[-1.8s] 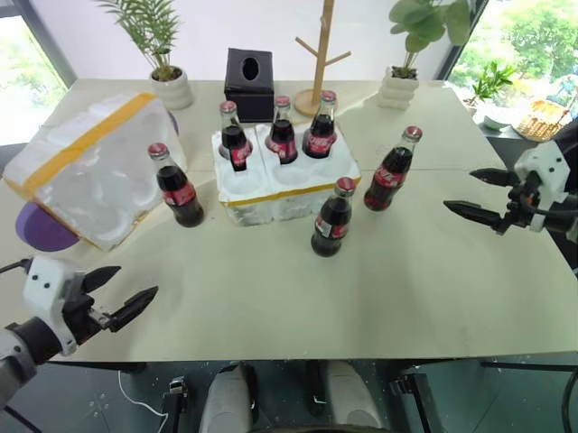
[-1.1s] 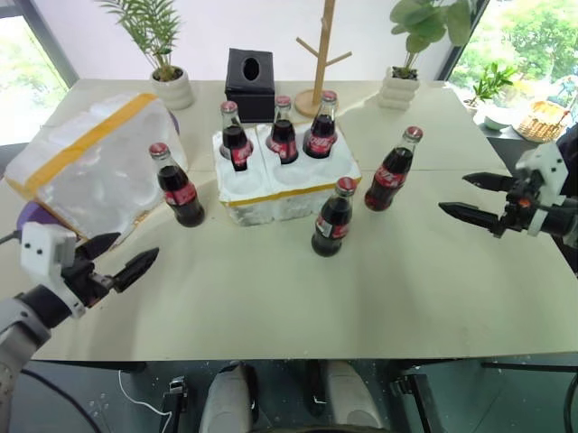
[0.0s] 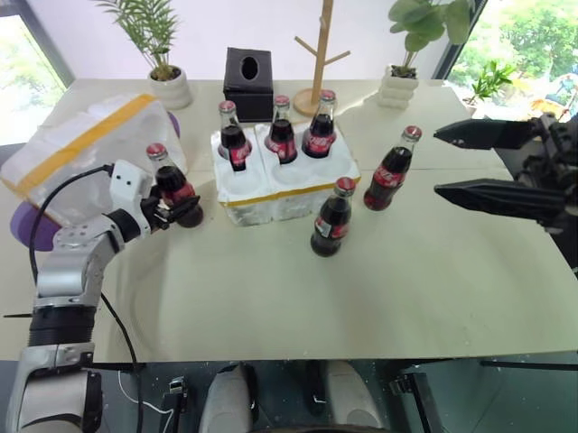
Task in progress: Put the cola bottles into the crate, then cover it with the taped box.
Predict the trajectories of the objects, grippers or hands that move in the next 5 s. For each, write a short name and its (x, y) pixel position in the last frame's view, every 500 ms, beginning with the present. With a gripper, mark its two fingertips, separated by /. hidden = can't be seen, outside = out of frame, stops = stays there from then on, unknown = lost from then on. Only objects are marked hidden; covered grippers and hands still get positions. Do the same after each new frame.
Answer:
glass cola bottle: (178, 188) (199, 137) (233, 137) (242, 163) (240, 169) stops
glass cola bottle: (332, 219) (332, 219) (332, 219) (332, 219) (332, 219) (332, 219) (337, 173) (343, 115) (312, 122) (289, 162) (290, 160)
left gripper: (171, 183)/(201, 197) (201, 138)/(228, 154) (238, 138)/(257, 158) (248, 155)/(266, 181) (223, 120)/(241, 151) (237, 179)/(251, 219) (234, 185)/(251, 225) (223, 172)/(246, 207) (222, 173)/(246, 207) (225, 176)/(250, 210) (241, 172)/(263, 209)
right gripper: (433, 134)/(433, 189) (417, 143)/(412, 191) (406, 152)/(395, 192) (405, 159)/(388, 197) (397, 189)/(379, 221) (361, 207)/(340, 235) (341, 168)/(316, 190) (327, 115)/(297, 130) (294, 111)/(273, 133) (282, 153)/(258, 170) (338, 155)/(312, 172)

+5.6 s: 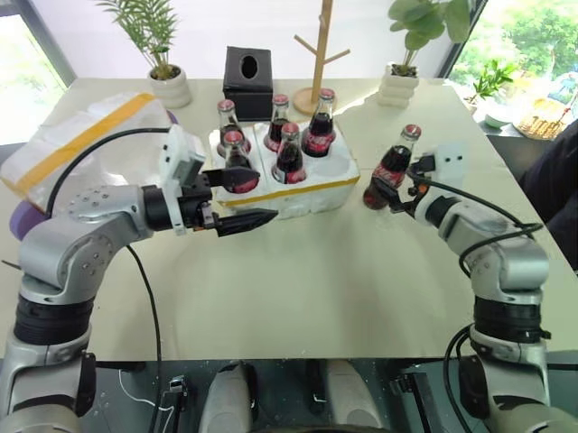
glass cola bottle: (391, 172) (387, 170) (382, 78) (336, 147) (330, 153) (330, 153) (330, 153) (330, 153) (330, 153) (330, 153) hidden
white foam box with yellow tape and purple handles: (95, 170) (95, 170) (95, 170) (95, 170) (95, 170) (95, 170) (95, 170) (113, 118) (130, 65) (194, 25) (226, 63)
left gripper: (260, 174)/(279, 212) (256, 176)/(274, 213) (252, 177)/(272, 215) (249, 177)/(270, 214) (196, 170)/(220, 207) (18, 223)/(53, 261) (0, 216)/(6, 251) (21, 162)/(30, 191) (42, 107)/(53, 131) (108, 59)/(120, 77) (125, 97)/(143, 121)
right gripper: (398, 166)/(371, 178) (387, 161)/(365, 172) (372, 77)/(346, 92) (333, 144)/(312, 163) (362, 122)/(332, 146) (388, 100)/(375, 140) (377, 97)/(368, 142) (388, 109)/(377, 151) (399, 120)/(386, 161) (408, 132)/(393, 169) (414, 138)/(398, 173)

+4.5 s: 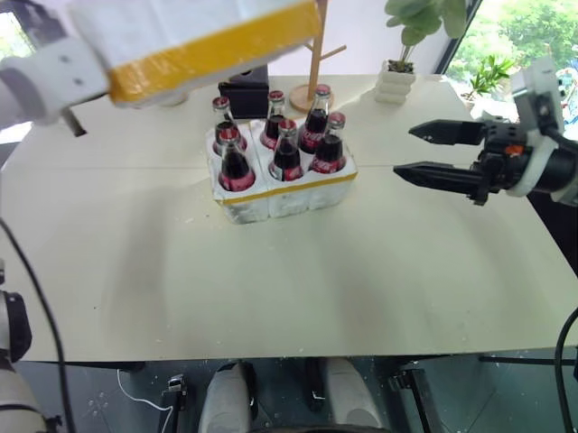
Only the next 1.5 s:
white foam box with yellow tape and purple handles: (194, 25) (226, 63) (258, 101) (281, 133)
left gripper: (108, 59)/(120, 77) (125, 97)/(143, 121) (143, 135)/(167, 166) (130, 157)/(154, 188)
right gripper: (408, 132)/(393, 169) (414, 138)/(398, 173) (420, 143)/(403, 177) (425, 152)/(408, 184)

